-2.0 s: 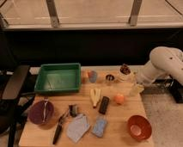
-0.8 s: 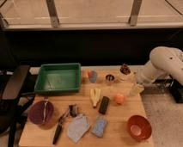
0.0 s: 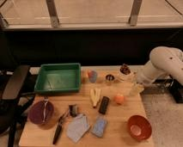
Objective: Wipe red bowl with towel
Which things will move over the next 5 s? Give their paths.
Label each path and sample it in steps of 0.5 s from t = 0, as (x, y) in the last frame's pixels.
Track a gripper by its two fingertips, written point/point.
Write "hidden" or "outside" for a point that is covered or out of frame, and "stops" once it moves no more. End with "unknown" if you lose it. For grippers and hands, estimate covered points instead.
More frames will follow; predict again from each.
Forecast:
grey towel: (78, 128) (78, 128) (78, 128) (78, 128) (78, 128) (78, 128) (78, 128) (78, 128) (77, 128) (79, 125) (90, 118)
robot's right gripper: (130, 96)/(130, 82) (127, 94)/(127, 80) (110, 96)/(107, 82) (95, 102)/(90, 88) (95, 103)/(89, 89) (93, 116)/(84, 102) (87, 126)/(78, 113) (83, 133)/(74, 120) (82, 135)/(74, 123) (79, 130)/(77, 127) (88, 118)/(87, 117)

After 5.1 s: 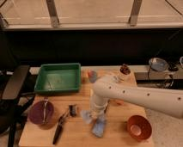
grey towel: (93, 117) (105, 113) (117, 110) (125, 110) (132, 112) (137, 120) (138, 126) (140, 126) (140, 126) (140, 128) (140, 131)
robot's right gripper: (91, 116)/(90, 115) (113, 110)/(112, 109) (118, 110)/(118, 109) (122, 109)/(122, 108) (129, 111)/(129, 110) (133, 119)/(133, 118) (136, 125)/(136, 124) (140, 128)/(140, 127) (138, 122)/(138, 121) (134, 124)/(134, 123) (140, 132)/(140, 131)

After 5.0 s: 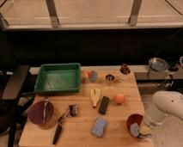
grey towel: (140, 131) (142, 125) (140, 123) (140, 128) (145, 126) (142, 123) (141, 124) (145, 127) (143, 122) (139, 123) (142, 125)
robot's right gripper: (140, 132)/(140, 131) (144, 124)/(144, 123) (136, 120)/(136, 119) (137, 129)/(137, 128) (146, 126)/(146, 125) (140, 119)/(140, 118) (137, 126)/(137, 125) (145, 128)/(145, 126) (141, 118)/(141, 117) (136, 123)/(136, 121) (142, 126)/(142, 125)

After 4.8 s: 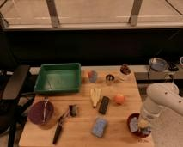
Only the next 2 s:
grey towel: (140, 127) (146, 123) (139, 120) (141, 126) (144, 125)
robot's right gripper: (138, 126)/(138, 125) (144, 122)/(144, 121) (135, 118)/(135, 117) (138, 128)/(138, 127) (145, 126)/(145, 125)

